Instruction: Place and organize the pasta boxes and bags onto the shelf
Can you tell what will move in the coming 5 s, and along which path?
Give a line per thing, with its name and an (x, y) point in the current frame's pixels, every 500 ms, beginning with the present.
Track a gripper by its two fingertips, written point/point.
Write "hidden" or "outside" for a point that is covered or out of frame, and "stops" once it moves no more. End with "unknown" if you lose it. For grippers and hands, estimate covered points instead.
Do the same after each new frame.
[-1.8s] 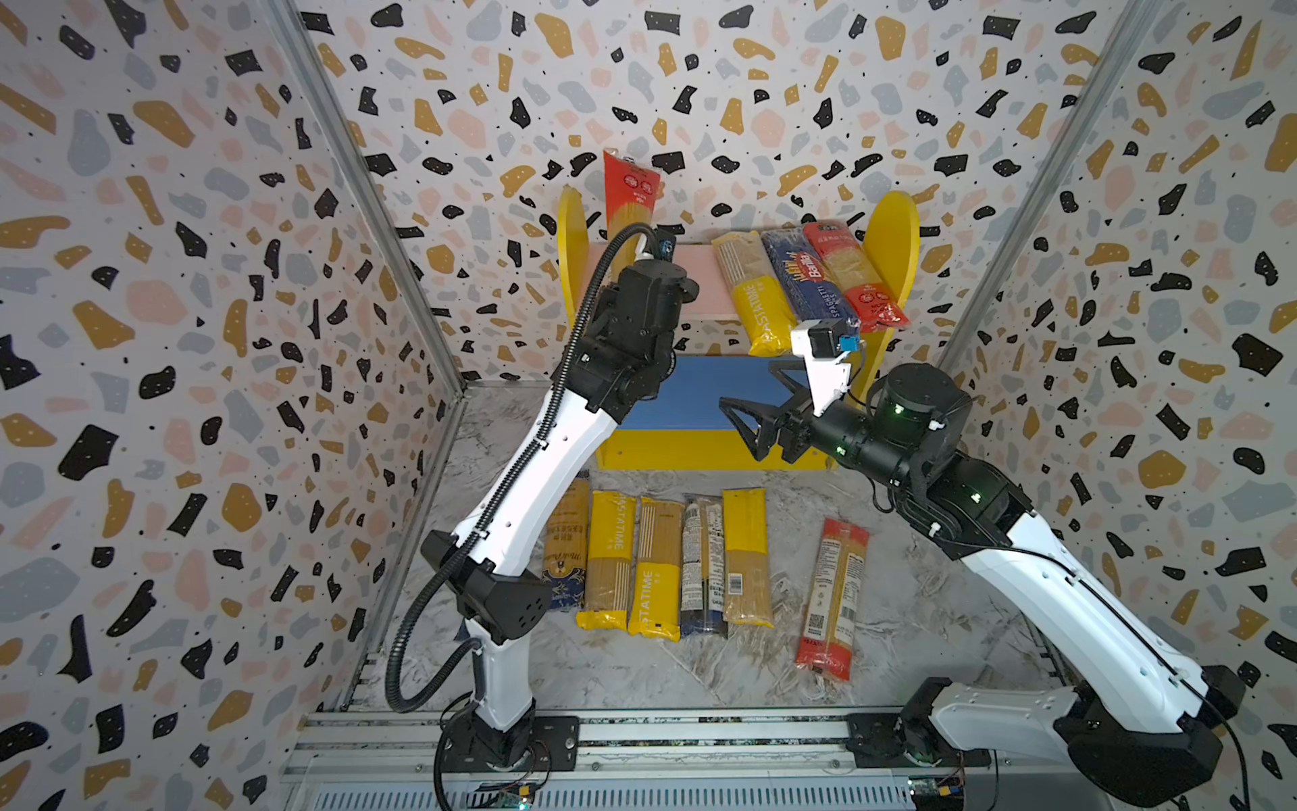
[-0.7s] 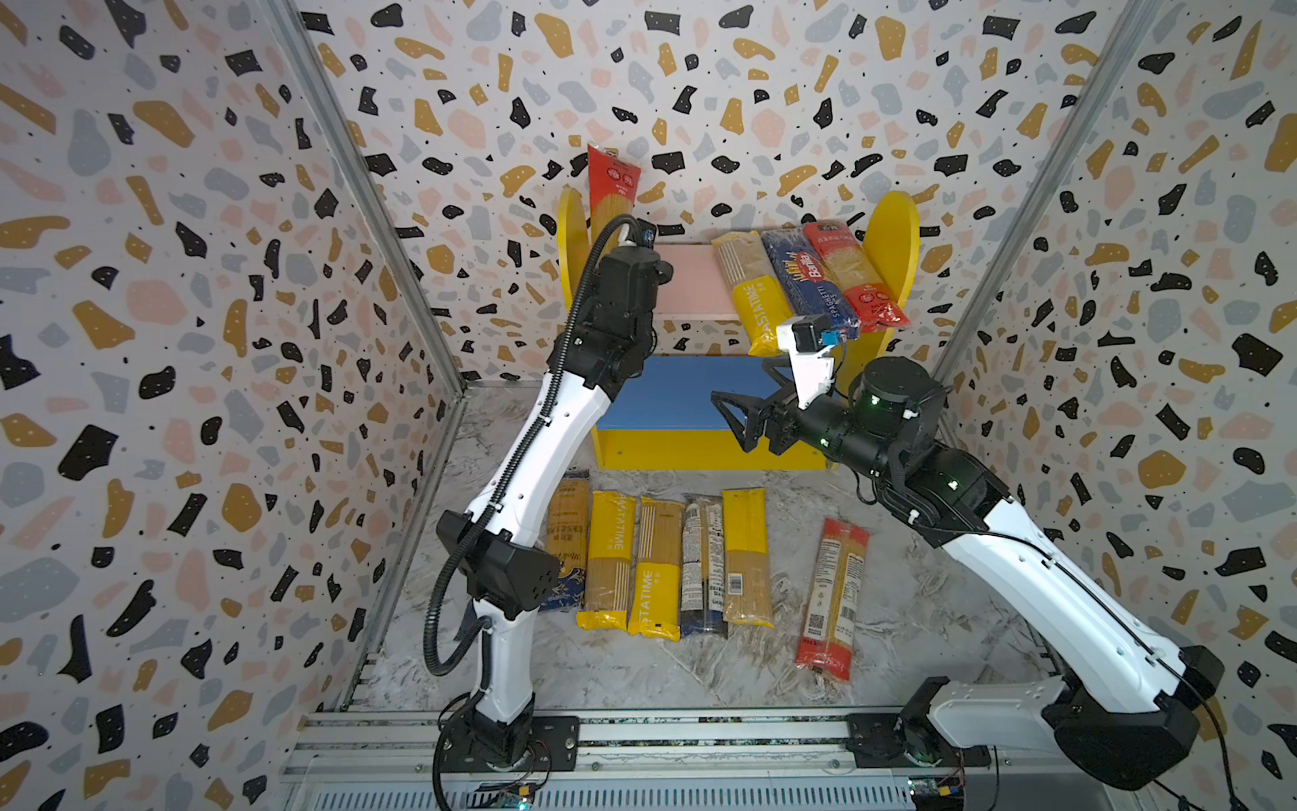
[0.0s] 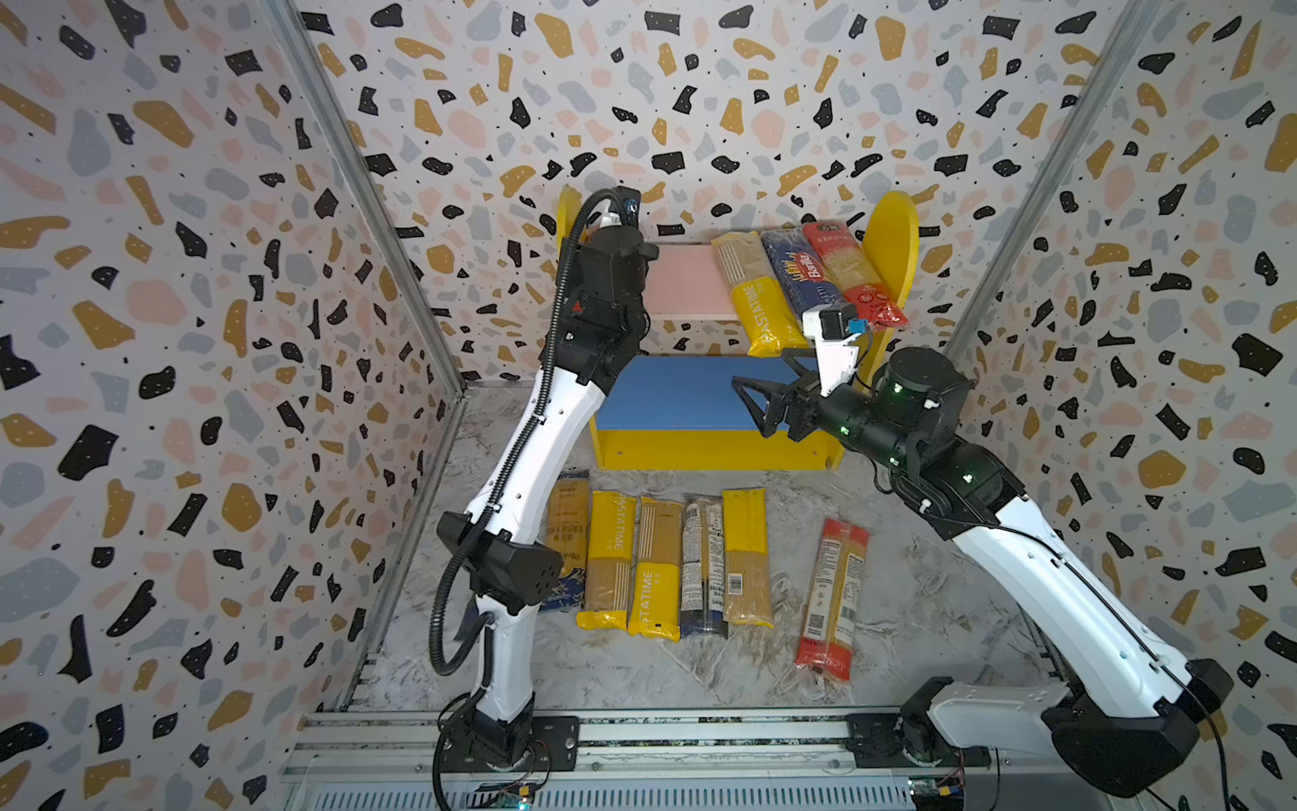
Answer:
robot's left gripper: (572, 240)/(618, 250) (574, 255)/(634, 269) (471, 331)/(556, 324) (495, 441)/(564, 431) (606, 502)/(660, 505) (669, 533)/(719, 545) (723, 550)/(774, 566) (731, 554)/(782, 567) (732, 560)/(782, 573) (751, 553)/(800, 568) (747, 564)/(797, 578)
robot's right gripper: (735, 380)/(782, 353) (746, 382)/(792, 359) (775, 405)/(822, 383) (771, 443)/(819, 429) (761, 502)/(810, 492) (780, 516)/(832, 514) (806, 510)/(862, 512) (826, 507)/(883, 510) (831, 507)/(888, 511) stops

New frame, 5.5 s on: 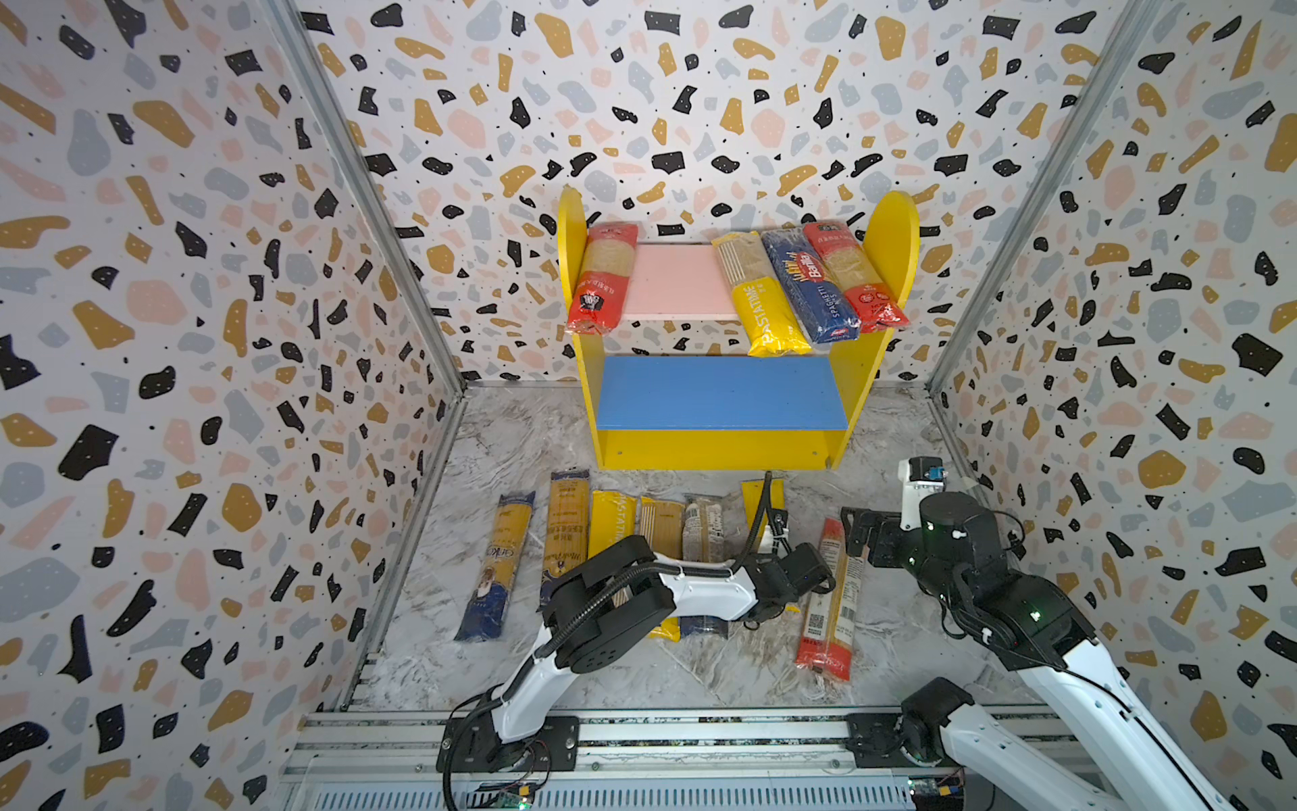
yellow spaghetti bag: (768, 549) (763, 552) (746, 561) (718, 542) (681, 511) (651, 482) (663, 426) (666, 362) (660, 301) (655, 259) (653, 255)
robot's left gripper: (761, 564)/(789, 570) (769, 566)/(785, 569) (733, 579)/(748, 586) (709, 549)/(725, 557) (666, 533)/(683, 541) (630, 519)/(649, 526) (631, 468)/(652, 476) (667, 379)/(689, 387) (648, 260)/(668, 264) (650, 279)/(666, 282) (645, 272)/(661, 274)
robot's right gripper: (844, 511)/(902, 514) (840, 516)/(897, 517) (819, 510)/(870, 507) (806, 506)/(852, 504) (806, 494)/(850, 491) (807, 487)/(851, 484) (803, 482)/(845, 477) (798, 478)/(840, 471) (797, 466)/(840, 457) (794, 452)/(840, 445) (801, 441)/(846, 438)

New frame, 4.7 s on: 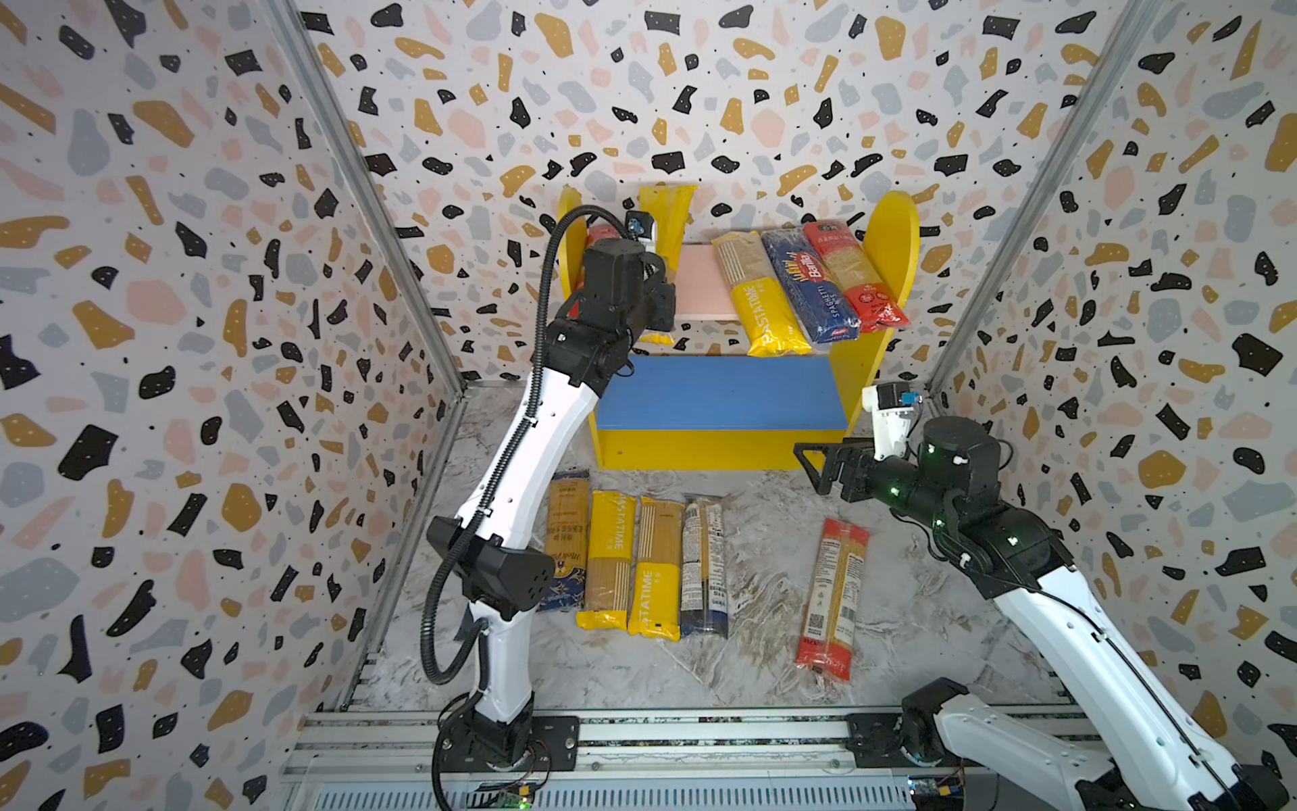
robot's left gripper: (649, 279)/(666, 281) (646, 269)/(664, 270) (641, 237)/(659, 237) (645, 243)/(675, 243) (691, 265)/(724, 266) (731, 399)/(767, 408) (637, 523)/(673, 524) (648, 565)/(685, 565) (687, 582)/(734, 588) (688, 586)/(735, 594) (683, 594)/(730, 601)
robot's right gripper: (796, 448)/(842, 443) (803, 440)/(848, 438) (818, 439)/(862, 439) (820, 444)/(865, 444) (833, 456)/(879, 455) (849, 470)/(899, 473) (853, 486)/(904, 491) (849, 489)/(899, 494) stops

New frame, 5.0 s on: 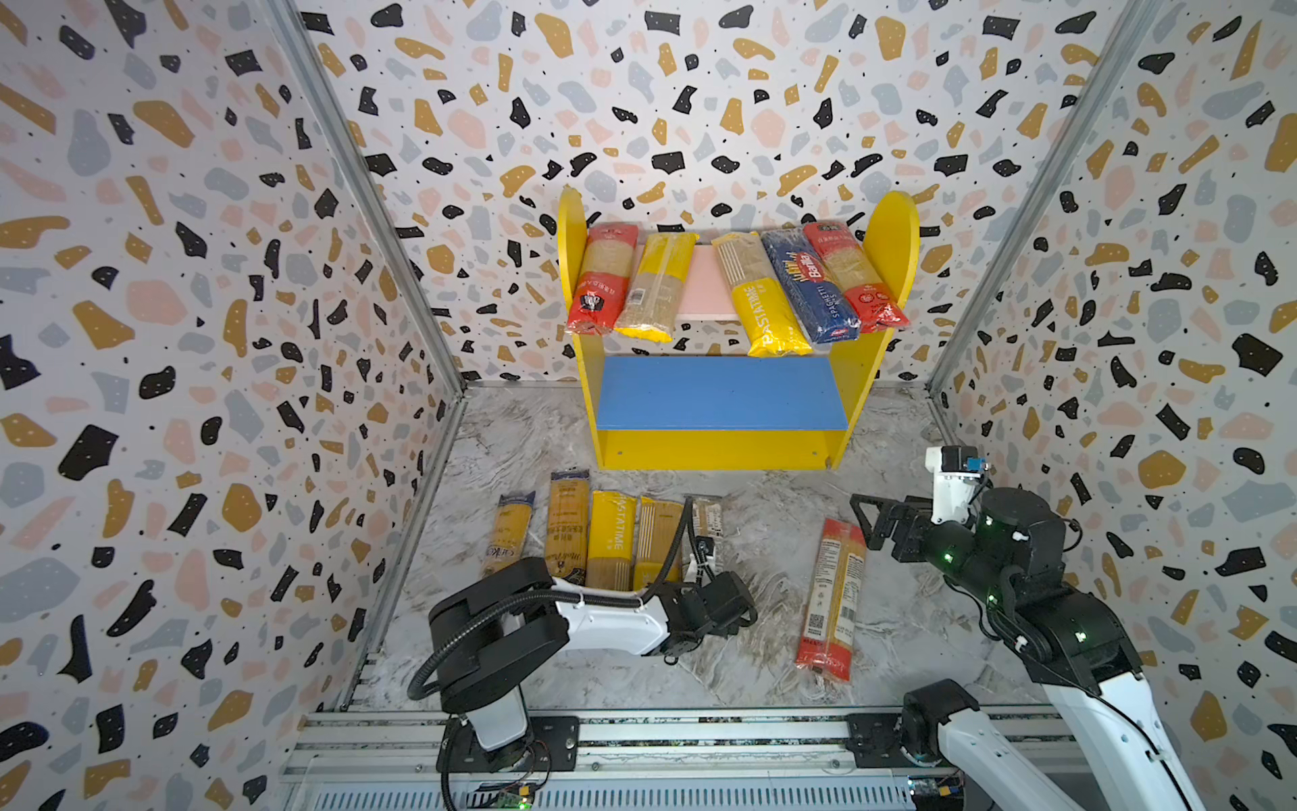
clear and navy spaghetti bag: (703, 566) (707, 557) (718, 561) (695, 570) (679, 544) (672, 499) (688, 431) (704, 346) (687, 243) (717, 264) (705, 249)
robot's left gripper: (683, 594)/(730, 601) (696, 581)/(727, 585) (721, 581)/(731, 582) (681, 595)/(692, 599) (661, 576)/(672, 581) (649, 537)/(661, 543) (663, 471)/(677, 477) (718, 367)/(735, 373) (688, 281)/(702, 282) (713, 292)/(726, 292) (709, 278)/(721, 274)
robot's right gripper: (851, 498)/(902, 500) (855, 499)/(907, 500) (851, 502)/(901, 503) (841, 498)/(889, 499) (846, 481)/(896, 482) (846, 469)/(896, 470) (851, 455)/(901, 455) stops

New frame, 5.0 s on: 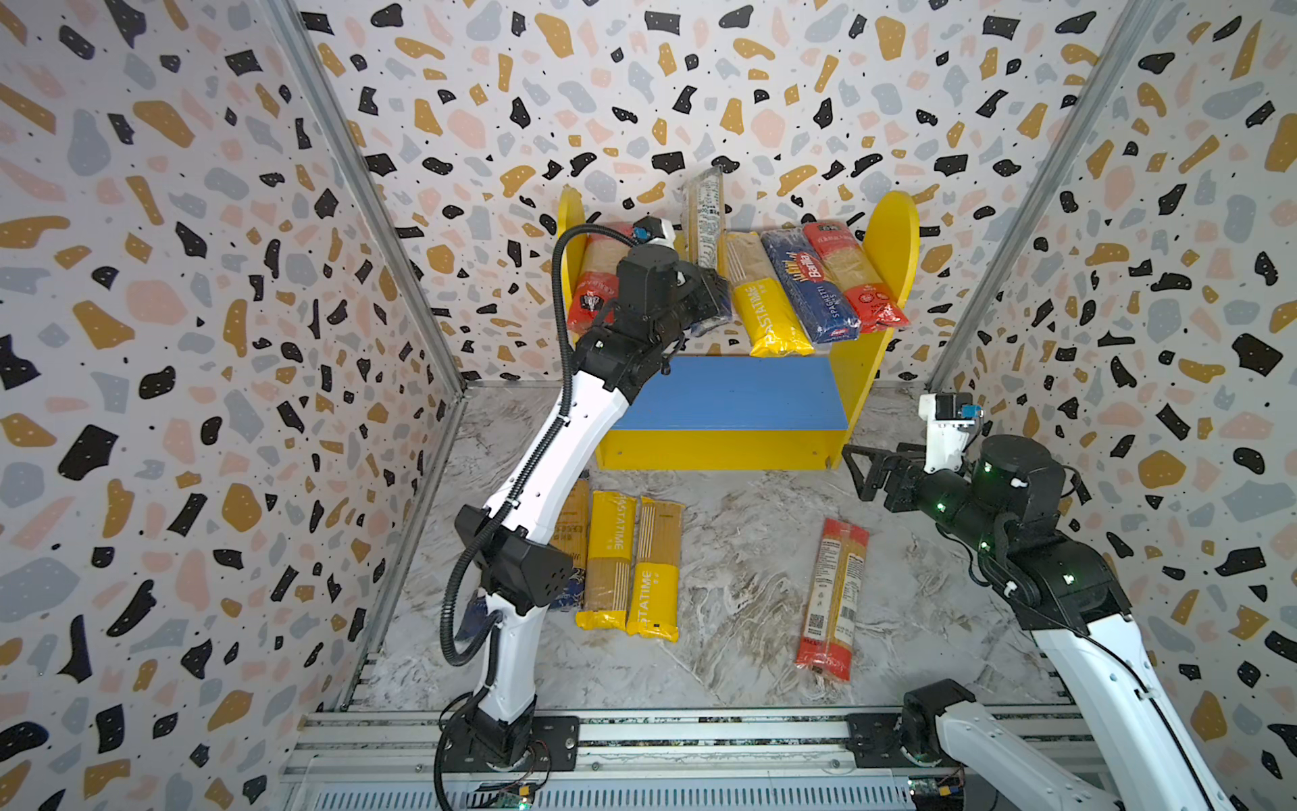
robot's left gripper: (709, 278)/(720, 274) (722, 278)/(731, 272) (728, 276)/(737, 269) (719, 283)/(728, 274) (691, 285)/(706, 270) (682, 270)/(711, 241) (617, 262)/(662, 241) (626, 315)/(678, 311) (631, 343)/(679, 343) (610, 343)/(665, 336) (600, 334)/(646, 314)

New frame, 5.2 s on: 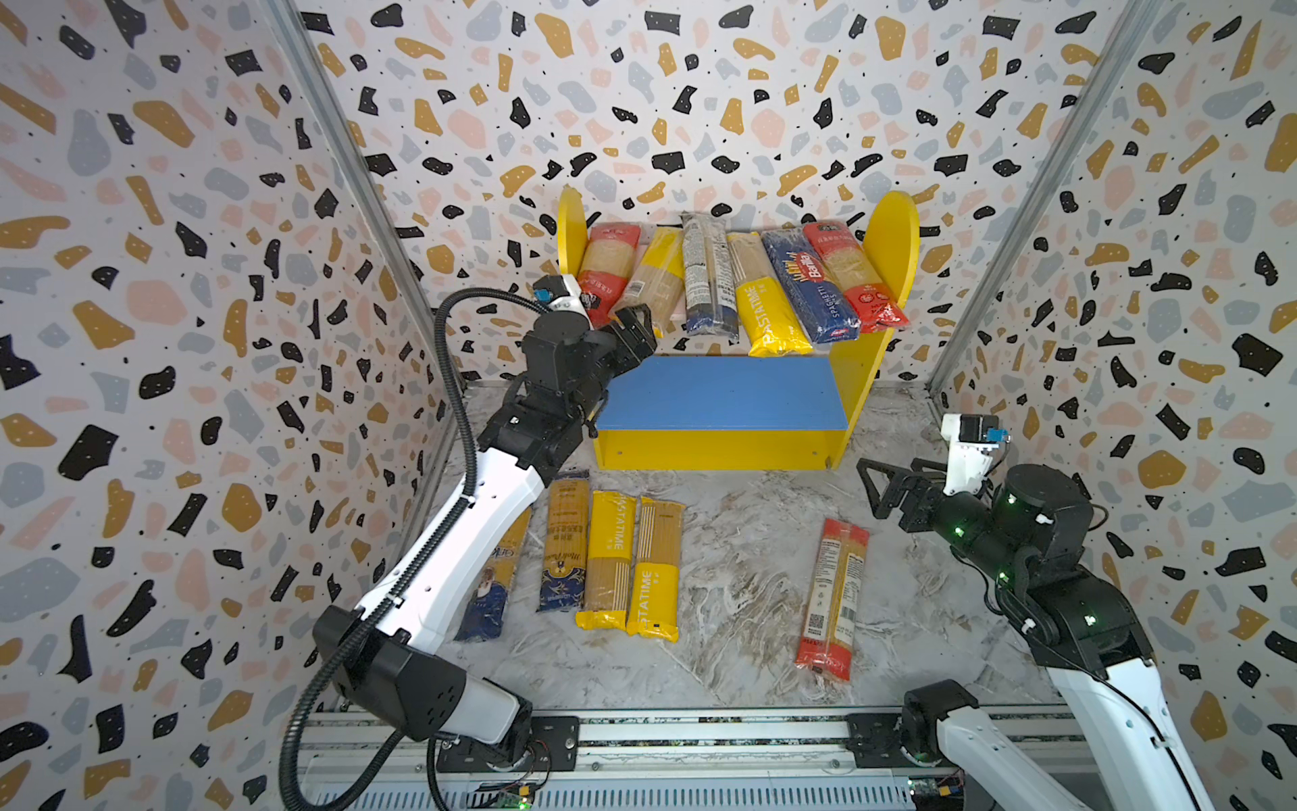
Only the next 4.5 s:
robot's left gripper: (605, 332)/(648, 309) (616, 332)/(650, 307) (622, 333)/(650, 310) (647, 323)/(654, 316) (657, 324)/(661, 321) (673, 327)/(677, 324) (670, 348)/(674, 346) (673, 328)/(677, 326) (658, 318)/(663, 316) (646, 326)/(673, 313)

